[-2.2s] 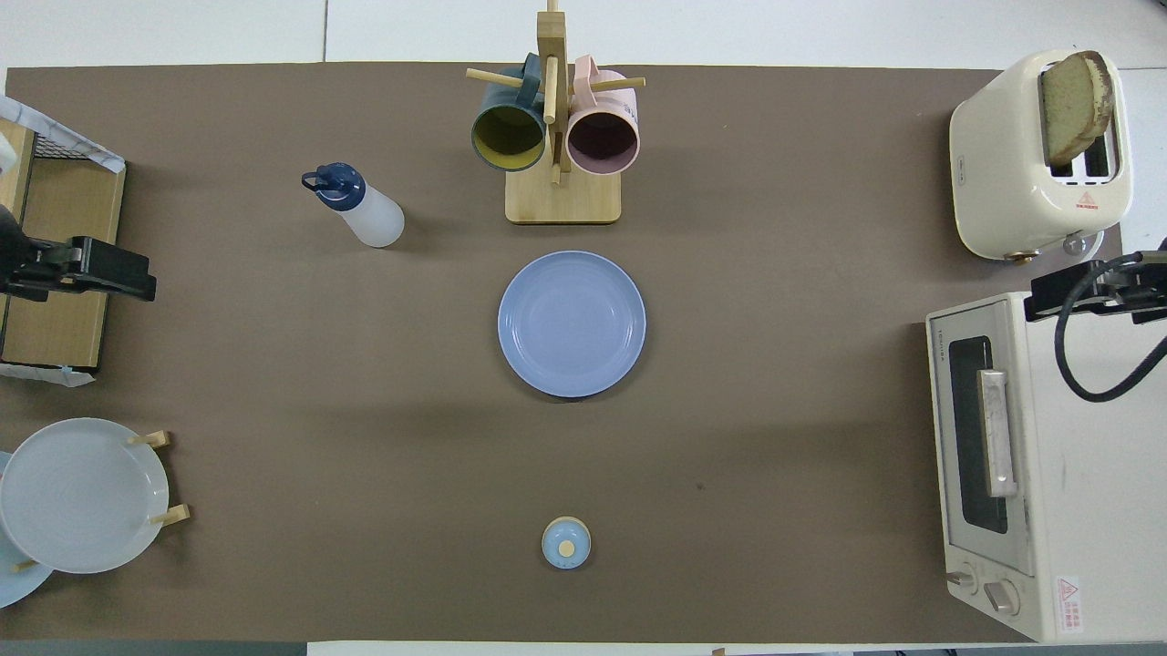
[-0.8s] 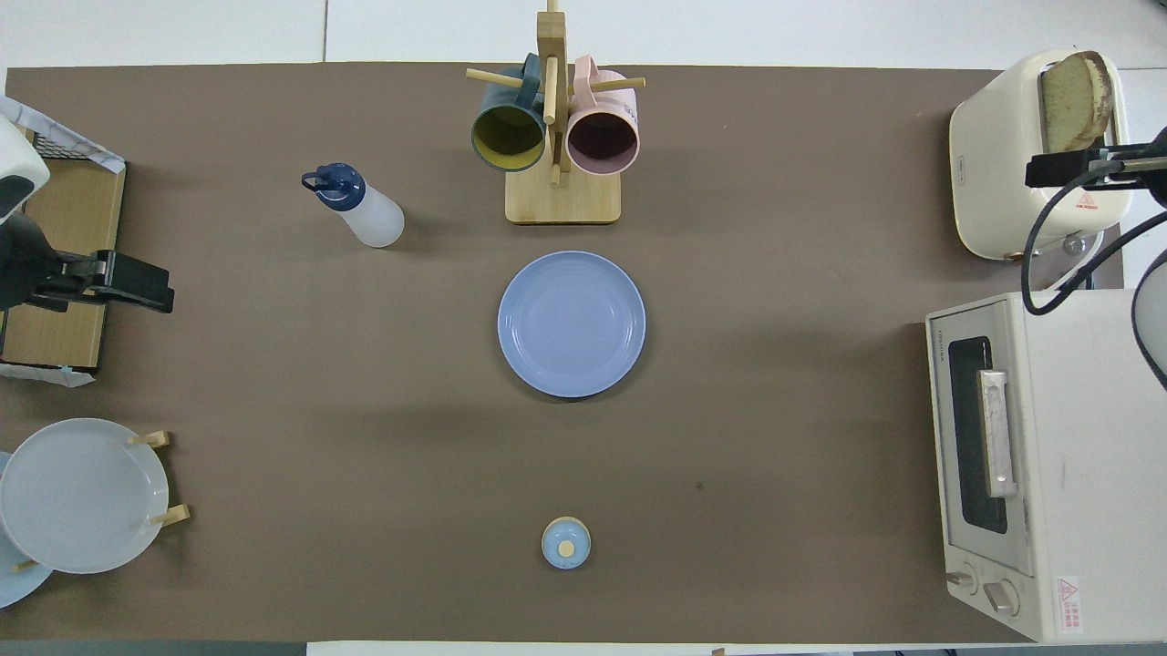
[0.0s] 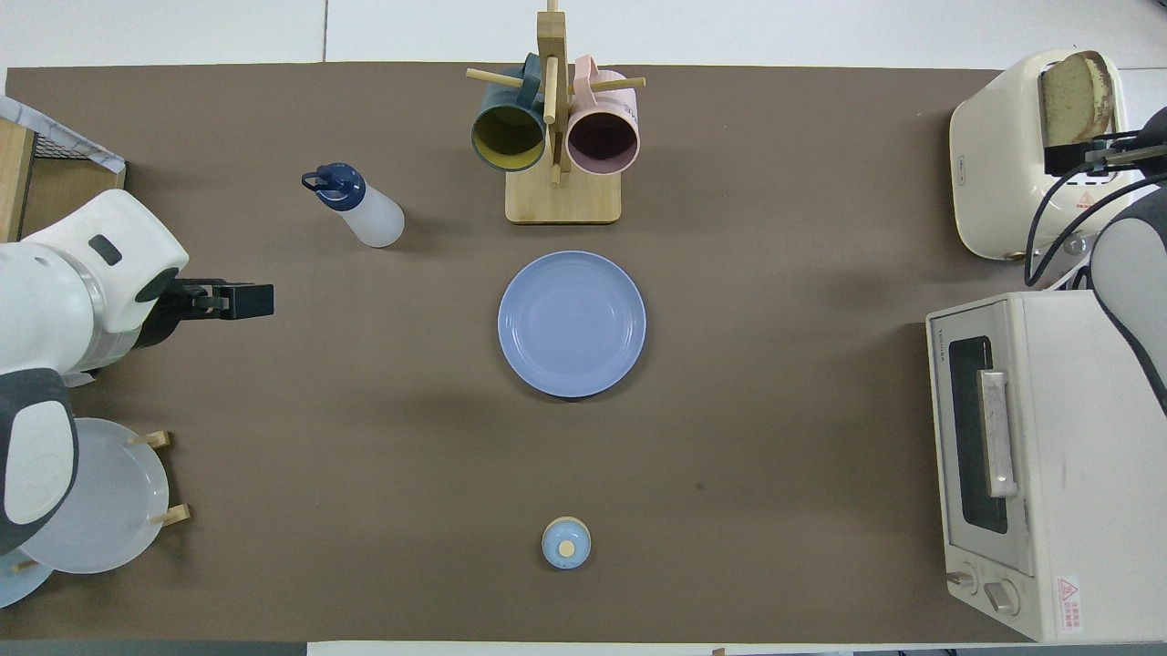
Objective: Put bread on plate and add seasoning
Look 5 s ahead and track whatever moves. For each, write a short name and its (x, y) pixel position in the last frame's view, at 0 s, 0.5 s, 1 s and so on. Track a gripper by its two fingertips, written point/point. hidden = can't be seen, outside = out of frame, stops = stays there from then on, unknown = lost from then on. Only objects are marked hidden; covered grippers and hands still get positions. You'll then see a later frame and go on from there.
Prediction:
slice of bread: (1070, 111) (1070, 111) (1070, 111) (1070, 111) (1092, 96) (1029, 125) (862, 221) (697, 308) (605, 340) (556, 335) (541, 323)
robot's left gripper: (260, 291)/(173, 287) (309, 290)/(229, 290) (329, 289)/(252, 287) (363, 283)/(292, 279) (381, 278)/(315, 274) (400, 272)/(337, 268) (387, 248)/(323, 245) (394, 231)/(329, 229) (396, 210)/(331, 210) stops
robot's right gripper: (1148, 141)/(1057, 154) (1141, 129)/(1056, 141) (1136, 119)/(1071, 131) (1105, 119)/(1096, 122) (1142, 94)/(1135, 97) (1091, 113)/(1083, 117) (883, 221)/(875, 223) (724, 316)/(718, 316) (605, 378)/(600, 379) (555, 362)/(550, 363) (551, 347)/(545, 348)

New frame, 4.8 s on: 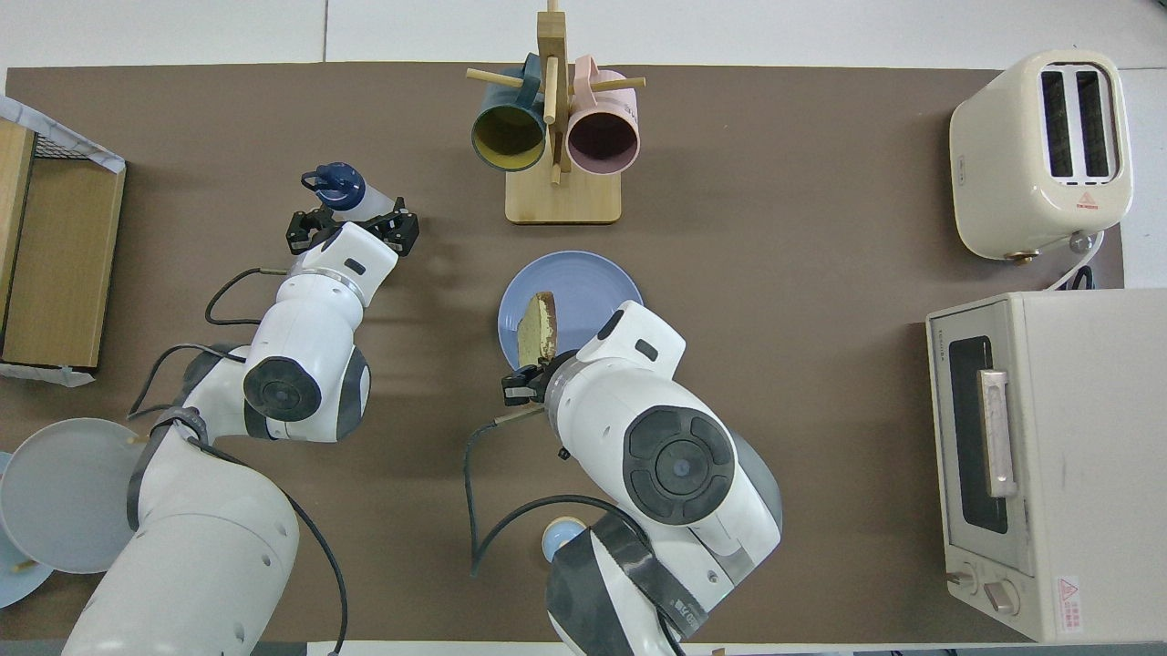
slice of bread: (538, 335) (547, 313) (558, 299) (561, 303) (568, 317) (586, 317) (591, 324) stops
squeeze bottle with blue cap: (359, 206) (358, 203) (356, 200) (350, 198) (339, 183) (333, 149) (313, 112) (295, 101) (276, 107) (250, 133) (259, 214)
robot's left gripper: (398, 200)/(333, 199) (395, 199)/(332, 199) (390, 194)/(334, 196) (379, 191)/(342, 192) (366, 174)/(333, 176) (358, 141)/(325, 143) (344, 117)/(310, 119) (326, 107)/(290, 108) (310, 124)/(271, 120) (283, 172)/(243, 159) (277, 259)/(244, 235)
robot's right gripper: (549, 356)/(543, 357) (563, 333)/(558, 334) (569, 323)/(564, 324) (569, 329)/(564, 330) (590, 341)/(585, 341) (627, 337)/(620, 338) (627, 353)/(609, 353) (649, 348)/(582, 348) (659, 327)/(584, 324) (688, 325)/(606, 315) (701, 360)/(614, 336)

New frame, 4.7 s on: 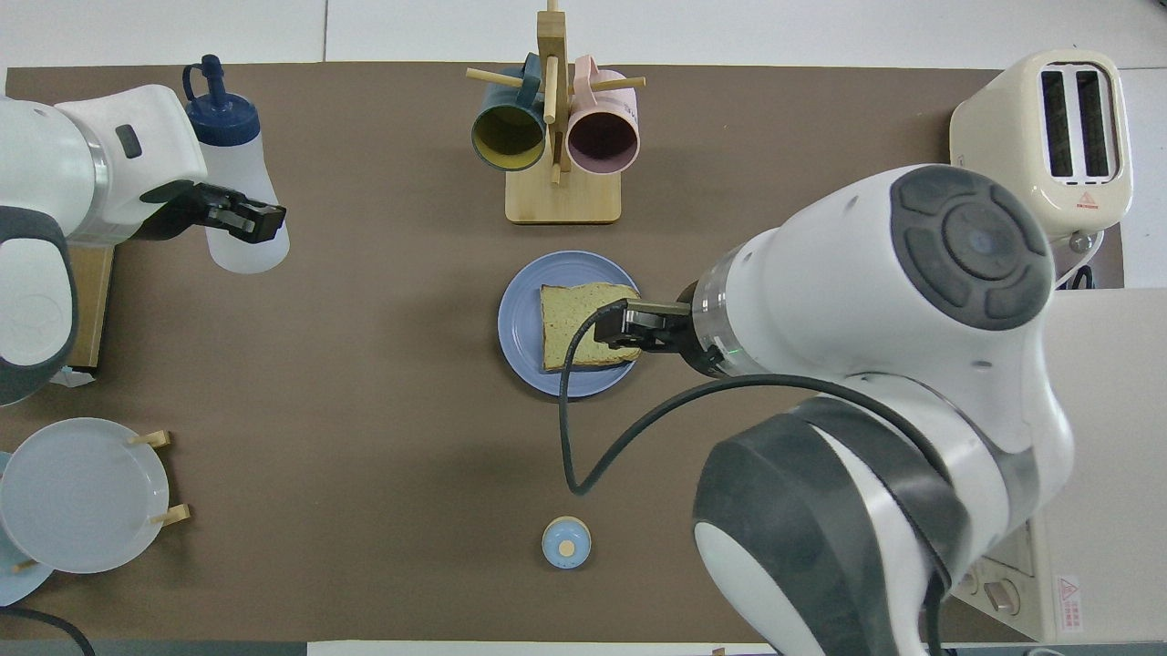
squeeze bottle with blue cap: (235, 179) (280, 245) (325, 311) (369, 372) (394, 407) (394, 418) stops
robot's left gripper: (274, 214)/(236, 197) (303, 289)/(276, 258) (329, 352)/(315, 313) (377, 425)/(373, 382) (399, 434)/(395, 392) (402, 447)/(397, 403) (408, 448)/(402, 405) stops
robot's right gripper: (706, 350)/(617, 337) (705, 358)/(619, 332) (687, 369)/(597, 345) (670, 368)/(569, 348) (589, 406)/(495, 402) (497, 399)/(427, 400) (485, 400)/(430, 401) (482, 391)/(432, 391) (476, 384)/(435, 384) (469, 384)/(442, 384) (465, 382)/(451, 382)

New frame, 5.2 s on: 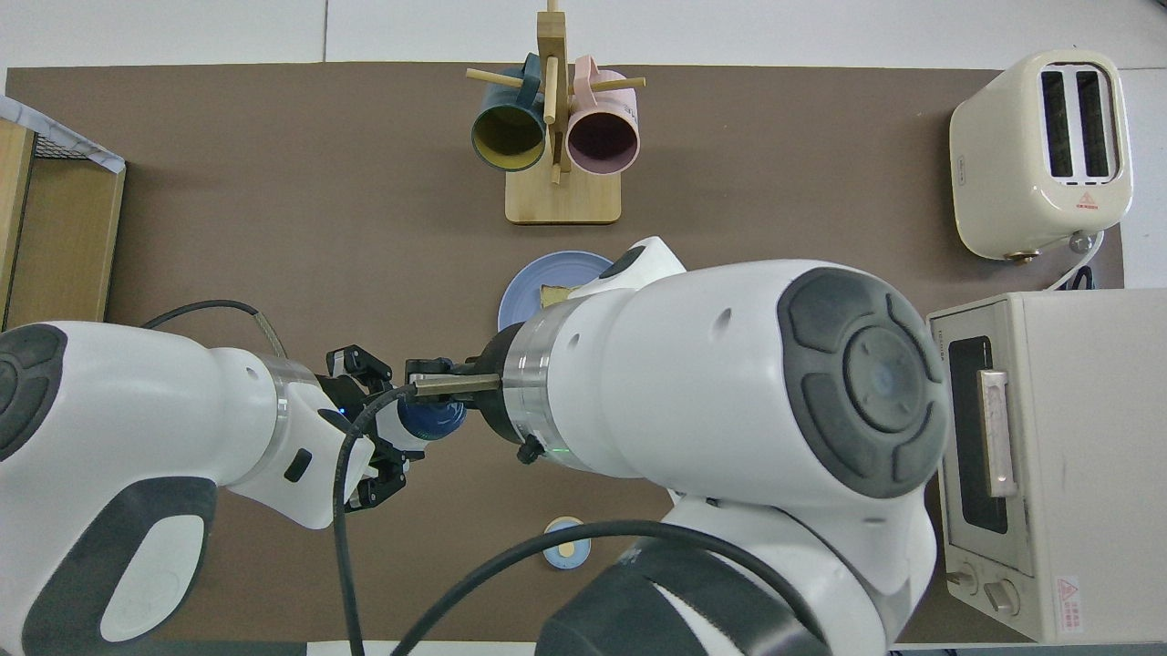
squeeze bottle with blue cap: (399, 421) (403, 419) (410, 412) (410, 408) (414, 407) (423, 417) (423, 419) (412, 404) (402, 370) (422, 318) (443, 309)
robot's left gripper: (413, 450)/(407, 407) (413, 450)/(407, 407) (417, 443)/(409, 399) (415, 441)/(407, 398) (416, 444)/(408, 401) (420, 453)/(413, 409) (417, 455)/(411, 412) (398, 441)/(390, 399) (381, 401)/(370, 361) (401, 353)/(388, 317) (409, 342)/(398, 307)
robot's right gripper: (465, 382)/(452, 382) (471, 377)/(458, 376) (479, 360)/(467, 355) (479, 350)/(469, 343) (489, 343)/(479, 341) (552, 312)/(542, 312) (612, 316)/(555, 310) (759, 294)/(670, 293) (966, 290)/(872, 295) (1041, 296)/(941, 310) (1067, 316)/(969, 325)

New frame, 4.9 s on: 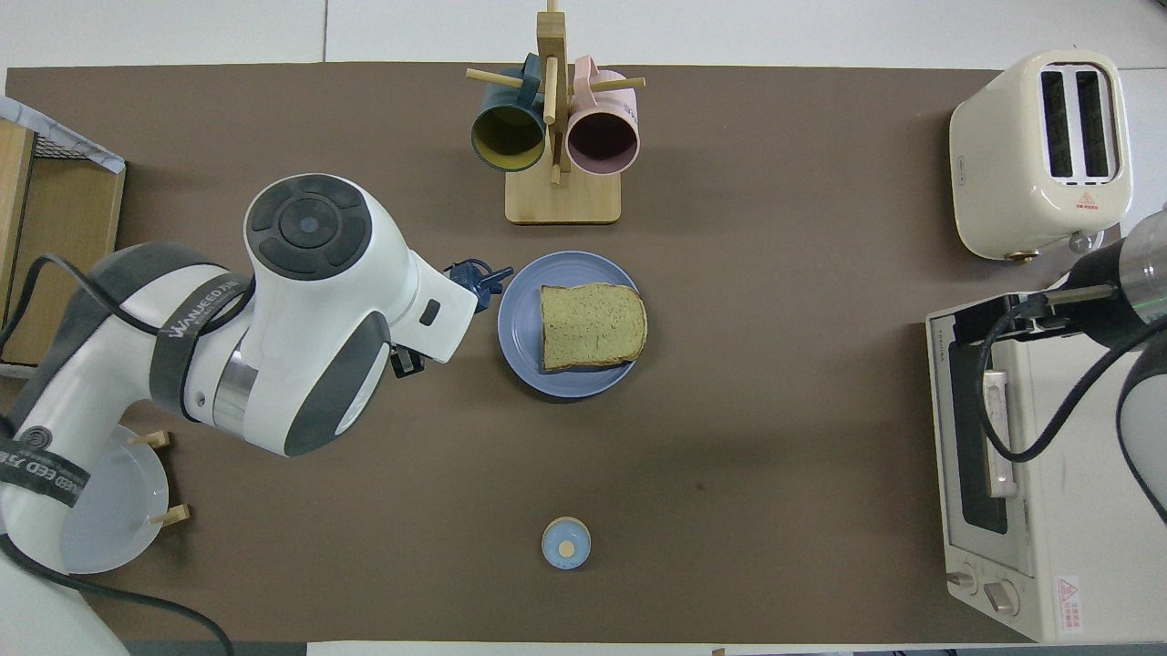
squeeze bottle with blue cap: (438, 304) (459, 323) (461, 332) (447, 335) (432, 328) (468, 359) (493, 382) (414, 317) (457, 339) (471, 352) (453, 342)
robot's left gripper: (408, 339)/(396, 304) (418, 363)/(409, 328) (425, 374)/(418, 338) (404, 356)/(400, 319) (384, 333)/(381, 295) (440, 376)/(441, 337) (462, 401)/(466, 361) (370, 318)/(366, 279) (410, 338)/(409, 299) (484, 412)/(488, 373) (417, 354)/(416, 315)
robot's right gripper: (1060, 324)/(963, 334) (1072, 322)/(975, 329) (1087, 316)/(987, 326) stops

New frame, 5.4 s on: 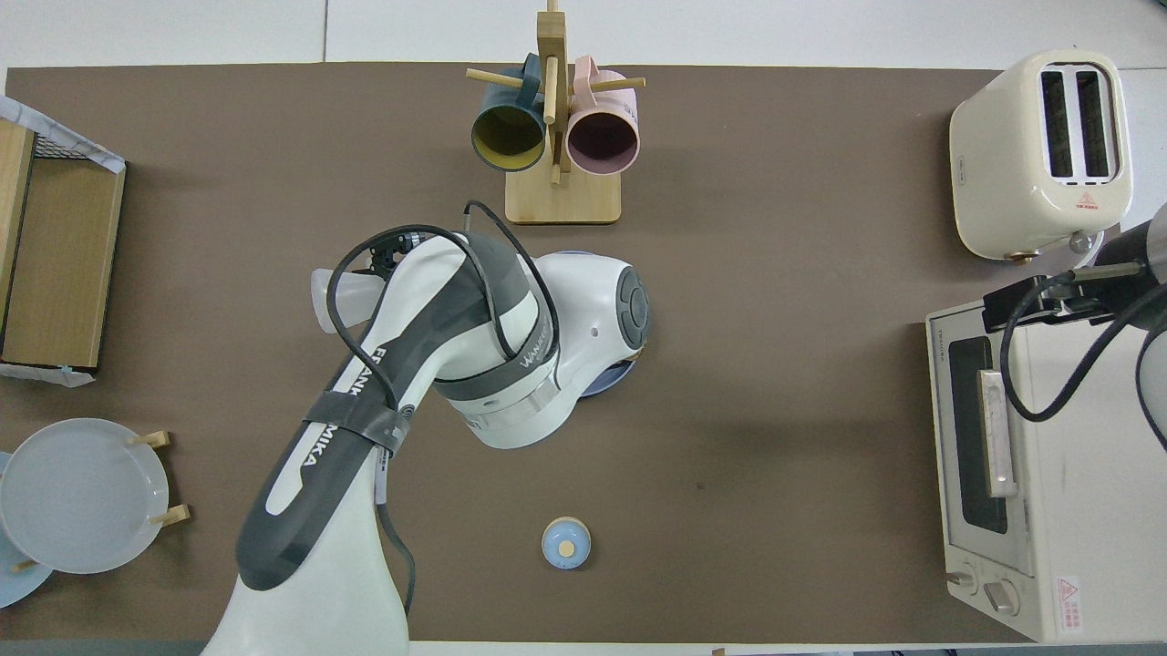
squeeze bottle with blue cap: (401, 301) (282, 224) (233, 187) (207, 144) (211, 135) (260, 164) (310, 192) (352, 211) (370, 214) stops
robot's left gripper: (362, 310)/(356, 272) (287, 256)/(267, 218) (251, 229)/(218, 194) (228, 172)/(187, 148) (244, 153)/(202, 144) (296, 175)/(256, 171) (348, 194)/(312, 191) (379, 223)/(346, 219) (396, 216)/(363, 210) (393, 216)/(365, 210) (401, 226)/(353, 217)

